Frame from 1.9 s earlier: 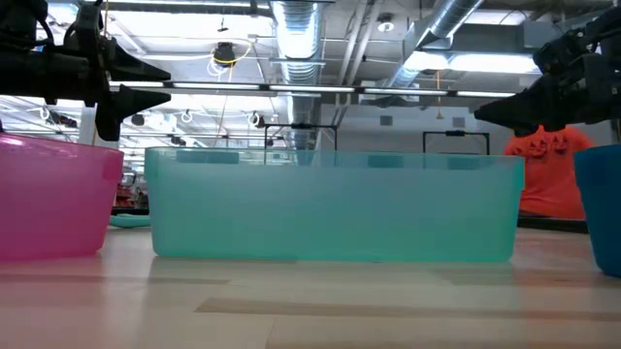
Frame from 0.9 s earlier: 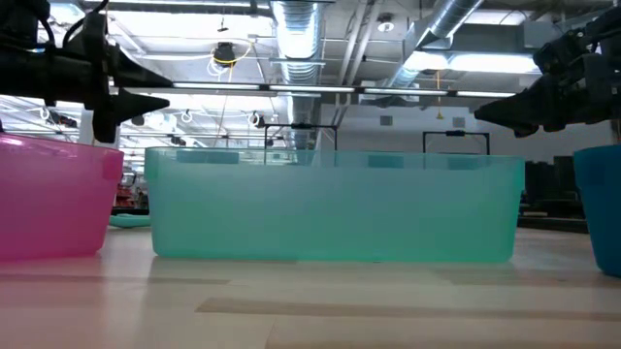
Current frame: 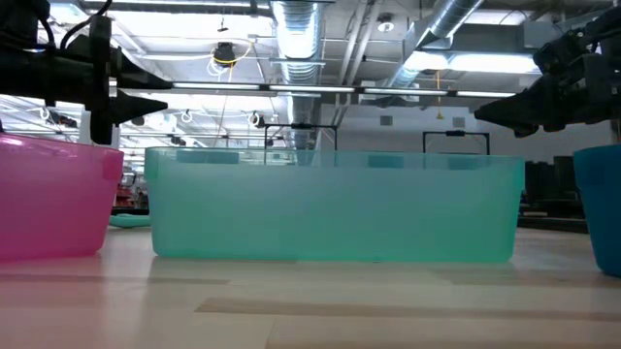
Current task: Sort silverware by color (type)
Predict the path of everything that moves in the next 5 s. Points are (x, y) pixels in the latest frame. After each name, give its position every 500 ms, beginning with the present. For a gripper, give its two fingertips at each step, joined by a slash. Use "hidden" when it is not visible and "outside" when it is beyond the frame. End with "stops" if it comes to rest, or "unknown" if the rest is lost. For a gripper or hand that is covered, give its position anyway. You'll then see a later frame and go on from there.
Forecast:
robot's left gripper: (167, 105)/(170, 88) (165, 103)/(169, 84) (164, 63)/(161, 41) outside outside outside (183, 49)/(190, 37) (194, 82)/(201, 77) (191, 84)/(199, 75) (192, 94)/(199, 82) (191, 94)/(199, 84)
robot's right gripper: (478, 118)/(474, 121) (471, 109)/(469, 109) (473, 81)/(470, 91) outside outside (450, 25)/(451, 32) (418, 77)/(422, 87) (392, 143)/(403, 146) (389, 178)/(401, 178) (387, 206)/(401, 207) (402, 229)/(417, 228)

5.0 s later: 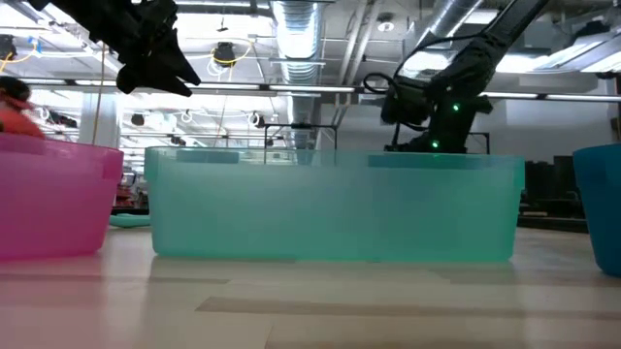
black-handled utensil: hidden hidden hidden (435, 115) (435, 37) (483, 12) (561, 27) (611, 92) hidden hidden hidden
robot's right gripper: (405, 231)/(419, 230) (420, 242)/(421, 242) (412, 206)/(413, 207) (402, 112)/(403, 113) (457, 15)/(458, 19) outside outside outside outside outside outside

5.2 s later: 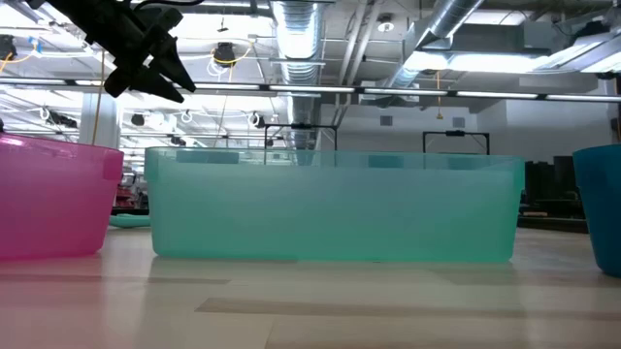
teal-handled spoon: (142, 220) (142, 220) (142, 220) (142, 220) (142, 220) (142, 219) (144, 212) (157, 183) (188, 118) (219, 54) (236, 24)
robot's left gripper: (184, 100)/(194, 91) (181, 104)/(191, 94) (184, 111)/(193, 101) (179, 131)/(186, 126) (172, 175)/(171, 179) (175, 200)/(174, 204) (169, 226)/(167, 230) (171, 222)/(171, 223) (190, 177)/(190, 177) (233, 63)/(233, 61) outside
robot's right gripper: outside outside outside (532, 49)/(541, 71) (461, 60)/(470, 83) (460, 63)/(470, 85) (460, 63)/(470, 85) (460, 63)/(470, 85) (440, 47)/(450, 72) (372, 3)/(383, 29) outside/(306, 10)

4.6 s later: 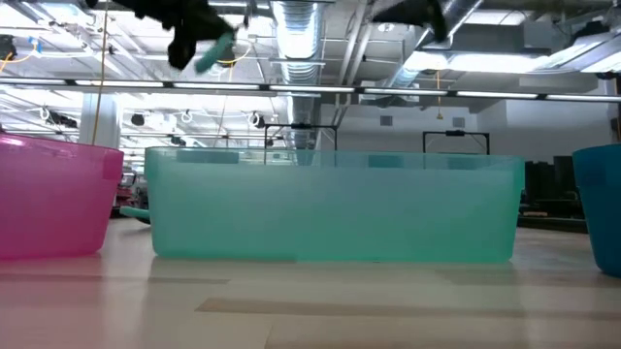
teal-handled spoon: (225, 41) (238, 19) (249, 12) (258, 15) (263, 18) (264, 22) (265, 26) (284, 32) (316, 38) (328, 55) (329, 78)
robot's left gripper: (236, 37)/(236, 35) outside outside outside outside outside (274, 3)/outside (265, 31)/(268, 7) (231, 44)/(236, 25) (198, 52)/(205, 35) (190, 63)/(198, 49)
robot's right gripper: outside/(367, 20) outside/(291, 5) outside/(271, 9) outside/(265, 10) (248, 5)/(259, 35) (250, 13)/(254, 24) (251, 17)/(255, 28) (266, 28)/(270, 39) (311, 39)/(315, 48) (303, 58)/(309, 69) (323, 117)/(332, 126)

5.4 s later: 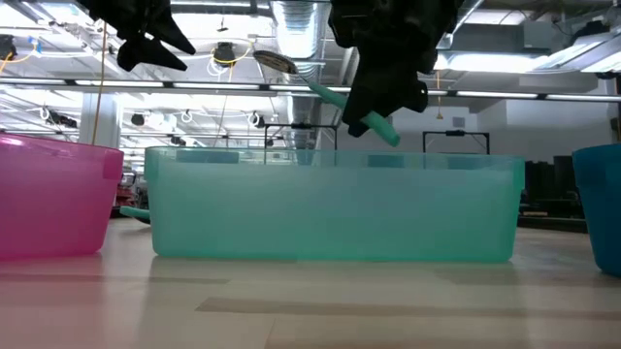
teal-handled spoon: (329, 96) (323, 119) (310, 157) hidden hidden hidden hidden hidden hidden hidden hidden
robot's left gripper: (186, 69)/(194, 55) (180, 75)/(190, 61) (173, 82)/(184, 71) (172, 83)/(184, 71) (173, 82)/(185, 70) (172, 84)/(182, 71) (171, 84)/(181, 71) (172, 83)/(181, 71) (183, 73)/(190, 59) (204, 81)/(213, 68) (220, 88)/(230, 75)
robot's right gripper: (345, 126)/(350, 134) (359, 155)/(360, 160) (356, 204)/(359, 206) (380, 217)/(383, 218) (370, 210)/(374, 214) (318, 119)/(321, 133) (319, 87)/(323, 95) (376, 127)/(380, 128) (429, 138)/(434, 138) (444, 177)/(446, 176) (445, 199)/(447, 198)

